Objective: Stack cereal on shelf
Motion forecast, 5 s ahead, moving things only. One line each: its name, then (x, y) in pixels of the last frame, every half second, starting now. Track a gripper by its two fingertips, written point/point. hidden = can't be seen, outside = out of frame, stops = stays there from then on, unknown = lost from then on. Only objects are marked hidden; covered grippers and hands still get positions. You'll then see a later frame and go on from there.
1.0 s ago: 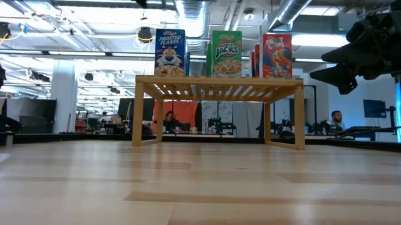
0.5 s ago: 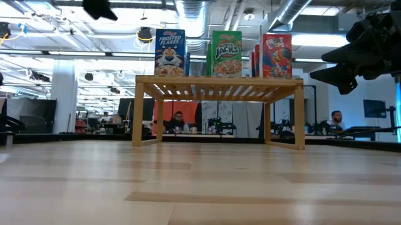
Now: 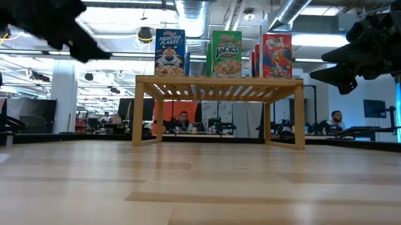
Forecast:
robot's left gripper: (111, 55)/(99, 45) (108, 83)/(94, 75) (111, 83)/(99, 81) stops

